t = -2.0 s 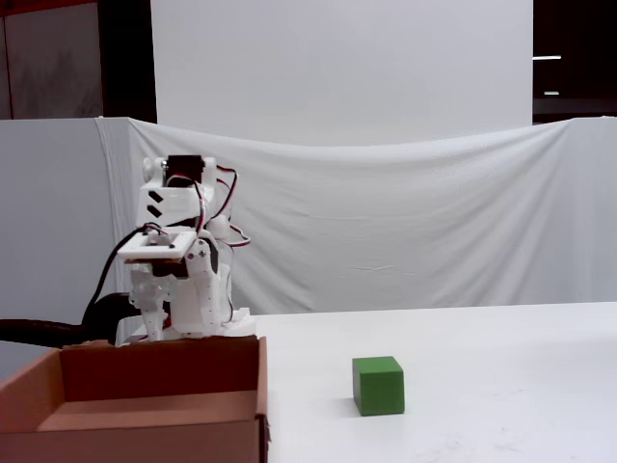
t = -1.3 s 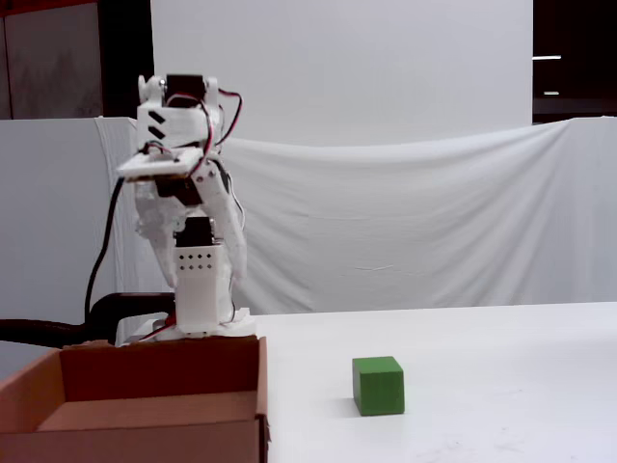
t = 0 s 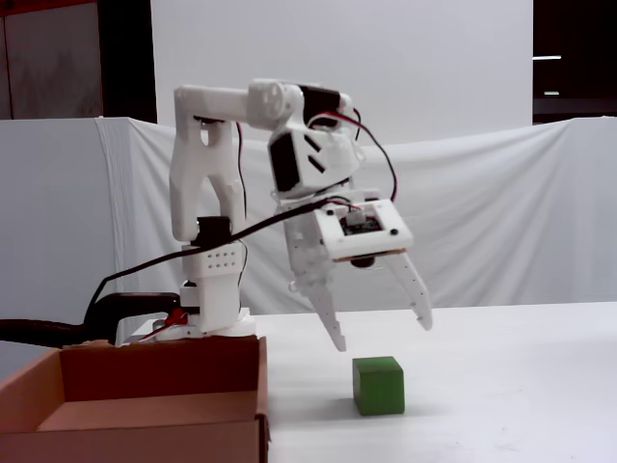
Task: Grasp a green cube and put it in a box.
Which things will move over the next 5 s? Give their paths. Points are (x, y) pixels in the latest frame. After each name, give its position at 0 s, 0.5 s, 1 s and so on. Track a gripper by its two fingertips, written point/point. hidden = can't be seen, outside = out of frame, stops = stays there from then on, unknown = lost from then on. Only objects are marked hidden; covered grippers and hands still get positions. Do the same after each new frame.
green cube: (378, 386) (378, 386) (378, 386) (377, 386) (362, 371) (336, 336) (242, 292) (165, 338) (152, 381) (153, 396) (153, 395)
robot gripper: (342, 350)/(428, 329) (340, 374)/(422, 356) (342, 399)/(415, 387) (349, 399)/(410, 390) (338, 388)/(392, 381) (309, 351)/(366, 346) (212, 306)/(272, 302) (136, 351)/(196, 352) (124, 394)/(182, 395) (119, 395)/(182, 396) (113, 357)/(188, 356)

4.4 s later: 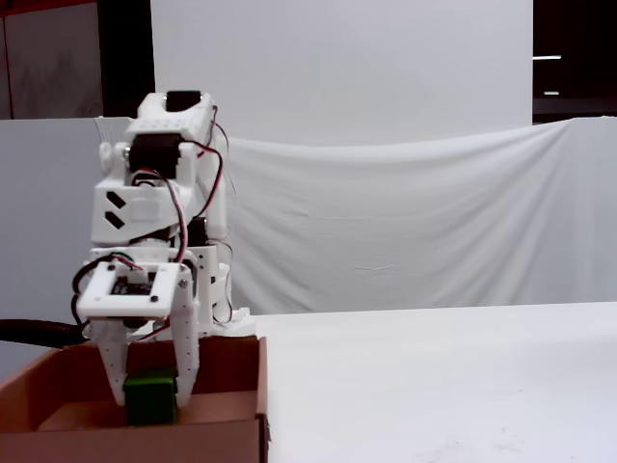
robot gripper: (121, 405)/(181, 406) (111, 357)/(187, 357) (124, 356)/(191, 355) (137, 354)/(195, 352) (149, 353)/(200, 350) stops

